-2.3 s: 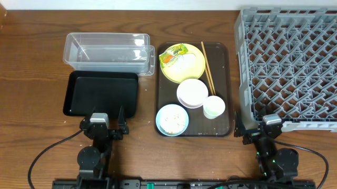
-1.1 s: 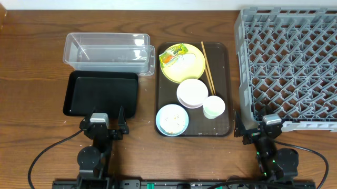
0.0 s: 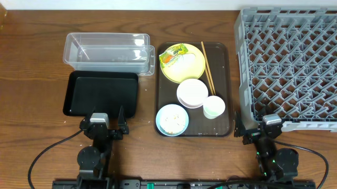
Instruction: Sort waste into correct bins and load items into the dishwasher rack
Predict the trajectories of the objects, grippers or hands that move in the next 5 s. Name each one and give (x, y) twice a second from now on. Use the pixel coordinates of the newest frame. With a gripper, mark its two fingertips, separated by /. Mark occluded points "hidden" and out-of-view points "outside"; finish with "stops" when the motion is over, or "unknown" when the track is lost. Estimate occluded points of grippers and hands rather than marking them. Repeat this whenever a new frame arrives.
yellow-green snack wrapper: (173, 55) (173, 55) (173, 55) (173, 55) (173, 55) (173, 55) (173, 55) (175, 58) (153, 53) (132, 48) (110, 43)
crumpled white napkin: (183, 62) (183, 62) (183, 62) (183, 62) (183, 62) (183, 62) (183, 62) (180, 61) (159, 54) (138, 48) (117, 41)
robot's left gripper: (96, 106)/(122, 107) (101, 107)/(127, 109) (108, 82)/(134, 88) (135, 48)/(159, 58) (171, 45)/(188, 59) (179, 49)/(195, 63) (175, 52)/(190, 64) (180, 60)/(182, 62) (178, 63)/(179, 63) (161, 48)/(162, 48) (116, 39)/(117, 41)
robot's right gripper: (237, 112)/(264, 107) (237, 112)/(264, 107) (241, 101)/(272, 93) (241, 80)/(271, 72) (236, 83)/(265, 75) (236, 88)/(264, 80) stops

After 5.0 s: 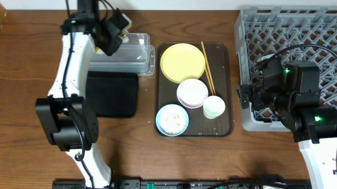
yellow-green snack wrapper: (110, 43) hidden hidden hidden (113, 58) stops
crumpled white napkin: (117, 41) hidden hidden hidden (125, 59) (125, 59) (125, 59) (125, 59) hidden hidden hidden
white cup: (214, 107) (214, 107) (214, 107) (214, 107) (214, 107) (213, 107) (212, 106) (207, 98) (201, 81) (201, 71) (200, 69)
wooden chopstick: (207, 69) (207, 69) (207, 69) (207, 69) (207, 69) (207, 70) (207, 72) (209, 79) stops
robot's left gripper: (116, 39)/(117, 41) (112, 33)/(123, 46) (102, 38)/(125, 42) (152, 70)/(171, 73) (190, 90)/(209, 96) (198, 100)/(209, 104) (204, 102)/(205, 103) (204, 103)/(204, 103) (188, 81)/(188, 81) (191, 73)/(191, 73) (191, 72)/(191, 72)
robot's right gripper: (236, 88)/(264, 80) (236, 88)/(264, 80) (236, 88)/(264, 80) (237, 84)/(265, 79) (276, 85)/(305, 93) (275, 89)/(304, 97) (275, 89)/(304, 97) (262, 87)/(291, 90) (230, 76)/(245, 66) (204, 78)/(210, 64) (200, 78)/(204, 68)

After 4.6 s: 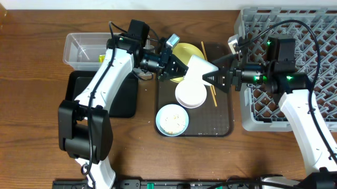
white cup: (201, 70) (200, 68) (202, 66) (247, 75) (272, 104) (269, 109) (261, 108) (261, 107) hidden hidden (261, 107)
pale pink bowl: (191, 93) (191, 93) (191, 93) (191, 93) (191, 93) (191, 93) (191, 93) (191, 93) (191, 93) (217, 77) (256, 52)
robot's left gripper: (191, 73)/(191, 72) (191, 72)/(191, 72) (191, 71)/(192, 68) (170, 59)/(177, 58) (138, 63)/(151, 63) (134, 62)/(147, 63) (133, 62)/(146, 63) (133, 64)/(146, 65) (133, 64)/(146, 65) (133, 64)/(146, 65) (129, 64)/(150, 65)
robot's right gripper: (203, 77)/(210, 65) (200, 78)/(204, 69) (202, 75)/(206, 68) (248, 82)/(262, 84) (267, 106)/(284, 111) (263, 108)/(280, 113) (258, 104)/(282, 110) (236, 65)/(257, 67) (198, 89)/(212, 89) (203, 97)/(203, 97) (261, 62)/(261, 62)

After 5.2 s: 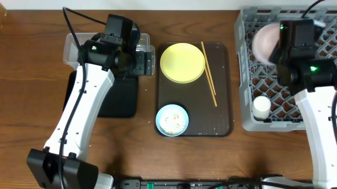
pale pink bowl: (270, 44) (299, 5) (284, 10) (276, 15) (269, 20) (261, 30) (257, 39) (255, 38) stops
robot's left gripper: (128, 64)/(151, 65) (127, 63)/(152, 65) (127, 64)/(152, 65) (127, 64)/(152, 65) (127, 64)/(152, 65) (127, 64)/(152, 65) (127, 64)/(152, 65) (127, 63)/(152, 65) (127, 64)/(152, 65) (127, 64)/(152, 65) (134, 67)/(159, 67)
robot's right gripper: (296, 50)/(296, 50) (305, 15)/(305, 15) (288, 18)/(288, 18) (283, 19)/(283, 19) (277, 22)/(277, 22) (247, 24)/(261, 23) (232, 34)/(252, 28) (189, 62)/(207, 58) (177, 103)/(190, 101) (206, 77)/(221, 80) (256, 79)/(276, 86)

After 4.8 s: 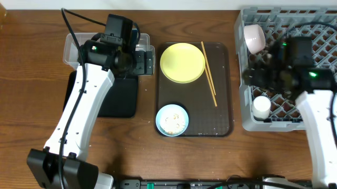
light blue bowl: (172, 120) (172, 120) (172, 120) (172, 120) (174, 118) (163, 110) (125, 91) (111, 88) (112, 86) stops
rice food scraps: (172, 122) (172, 122) (172, 122) (172, 122) (174, 120) (164, 112) (124, 93) (104, 100) (107, 103) stops
robot's left gripper: (127, 64)/(152, 64) (156, 90)/(179, 92) (182, 113)/(202, 119) (188, 119)/(195, 122) (190, 122)/(191, 122) (184, 109)/(185, 109) (139, 84)/(139, 84) (112, 79)/(112, 79) (107, 78)/(107, 77) (107, 77)/(107, 77) (105, 75)/(105, 74)
robot's right gripper: (245, 76)/(263, 82) (257, 79)/(278, 86) (258, 79)/(278, 86) (258, 80)/(278, 87) (258, 80)/(279, 87) (259, 80)/(280, 87) (259, 81)/(280, 88) (259, 82)/(280, 88) stops

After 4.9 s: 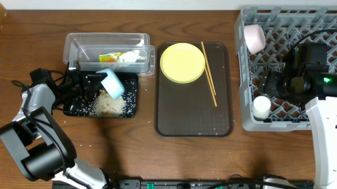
light blue bowl: (111, 84) (110, 84) (109, 84) (107, 82) (110, 81) (145, 94) (180, 108) (187, 113) (189, 114) (189, 114) (193, 109)
robot's left gripper: (106, 75)/(105, 74) (104, 74)/(104, 73) (103, 75)/(103, 75) (102, 72)/(101, 72) (103, 70)/(103, 70) (138, 68)/(138, 68) (198, 111)/(198, 111) (192, 114)/(203, 119) (142, 82)/(157, 82) (130, 82)/(147, 79) (131, 83)/(147, 81)
robot's right gripper: (259, 84)/(280, 91) (258, 84)/(280, 91) (258, 85)/(280, 91) (259, 86)/(281, 92) (259, 86)/(281, 92) (259, 85)/(281, 91) (260, 85)/(282, 91) (256, 82)/(277, 88) (215, 83)/(234, 83) (196, 110)/(209, 107) (205, 111)/(205, 111)

